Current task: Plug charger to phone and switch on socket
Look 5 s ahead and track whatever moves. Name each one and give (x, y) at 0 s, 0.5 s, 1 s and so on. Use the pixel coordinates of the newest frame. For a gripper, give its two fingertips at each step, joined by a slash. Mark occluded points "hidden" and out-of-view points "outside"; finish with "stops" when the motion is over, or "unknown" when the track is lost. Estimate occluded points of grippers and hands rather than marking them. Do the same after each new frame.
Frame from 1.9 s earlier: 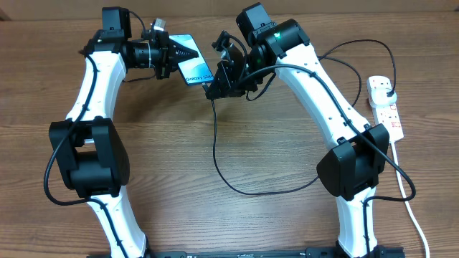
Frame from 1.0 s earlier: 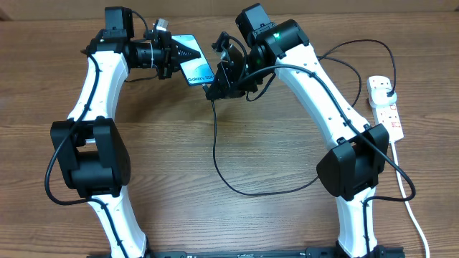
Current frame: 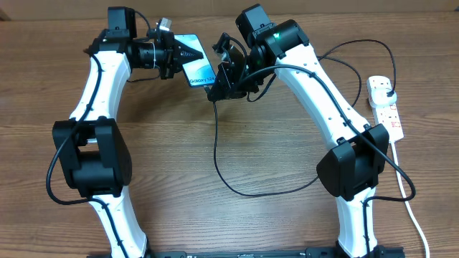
blue-screen Galaxy phone: (195, 61) (196, 61) (196, 61) (197, 62) (197, 62) (203, 66) (207, 80) (182, 84) (177, 100) (179, 107) (181, 105)
black charger cable plug: (209, 92) (209, 93) (209, 94) (209, 94) (209, 95) (213, 99) (212, 114) (187, 118) (181, 132) (183, 137) (184, 135)
robot's left gripper: (202, 55)/(202, 55) (203, 55)/(203, 55) (204, 56)/(204, 56) (206, 58)/(206, 58) (207, 57)/(207, 57) (216, 62)/(216, 62) (214, 77)/(214, 76) (186, 82)/(186, 82) (184, 98)/(184, 98) (185, 107)/(187, 105) (183, 107)/(189, 103)
robot's right gripper: (213, 97)/(213, 97) (213, 98)/(213, 98) (212, 98)/(212, 98) (212, 99)/(212, 99) (213, 99)/(213, 99) (212, 97)/(219, 98) (214, 97)/(225, 97) (215, 97)/(229, 97) stops

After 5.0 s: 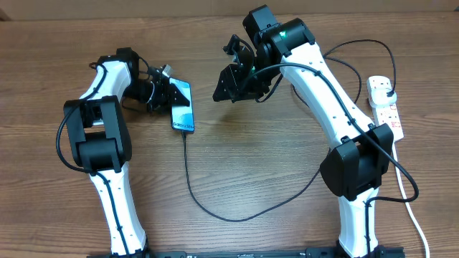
robot's left gripper: (183, 107)/(189, 103) (184, 107)/(185, 106) (183, 108)/(188, 104) (181, 109)/(187, 104) (165, 108)/(178, 101) (148, 109)/(164, 104) (134, 90)/(151, 85) (123, 82)/(154, 71) stops
robot's right gripper: (218, 99)/(232, 98) (218, 99)/(232, 98) (218, 99)/(232, 98) (217, 99)/(232, 98) (218, 99)/(233, 98) (220, 100)/(235, 99) (243, 89)/(255, 90) (342, 70)/(342, 70) (423, 79)/(423, 79) (416, 103)/(416, 104) (401, 114)/(401, 114)

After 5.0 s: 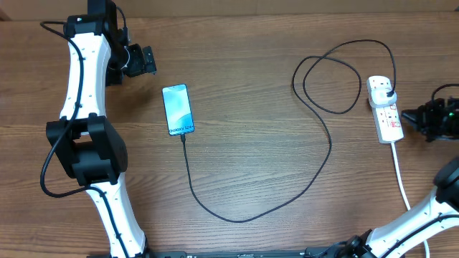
robot's right gripper: (401, 114)/(401, 114) (393, 109)/(393, 109) (394, 106)/(394, 106) (392, 108)/(392, 108) (383, 110)/(383, 110) (387, 117)/(387, 117) (404, 86)/(410, 92) (364, 128)/(407, 134) (370, 114)/(411, 122) (358, 100)/(396, 94) (352, 99)/(387, 83)

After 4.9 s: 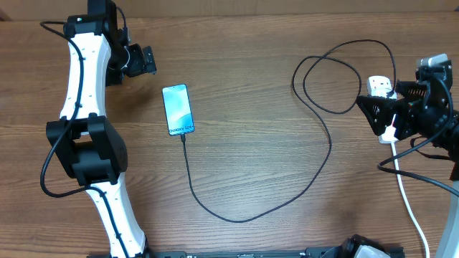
robot's right gripper: (353, 99)/(388, 84) (351, 99)/(386, 83) (351, 99)/(385, 83) (351, 100)/(385, 83) (343, 100)/(377, 81) (344, 100)/(377, 81) (344, 100)/(377, 81) (344, 100)/(377, 81) (343, 100)/(376, 80) (339, 104)/(369, 84) (338, 110)/(372, 82)

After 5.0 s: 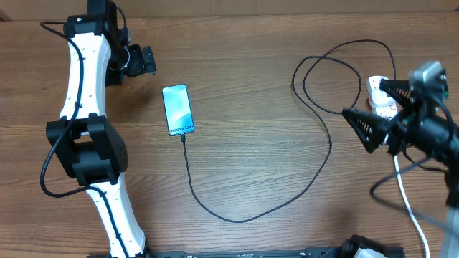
robot's left gripper: (123, 82)/(154, 71) (123, 82)/(154, 71) (123, 82)/(154, 71) (123, 82)/(154, 71) (123, 82)/(154, 71) (123, 82)/(154, 71) (123, 82)/(154, 71) (123, 82)/(154, 71) (123, 82)/(154, 71) (119, 81)/(152, 70) (96, 96)/(136, 84)
robot's right gripper: (338, 110)/(372, 82) (350, 113)/(400, 90) (344, 108)/(395, 90) (334, 128)/(381, 112) (328, 139)/(371, 129) (322, 143)/(362, 134) (318, 148)/(355, 139) stops

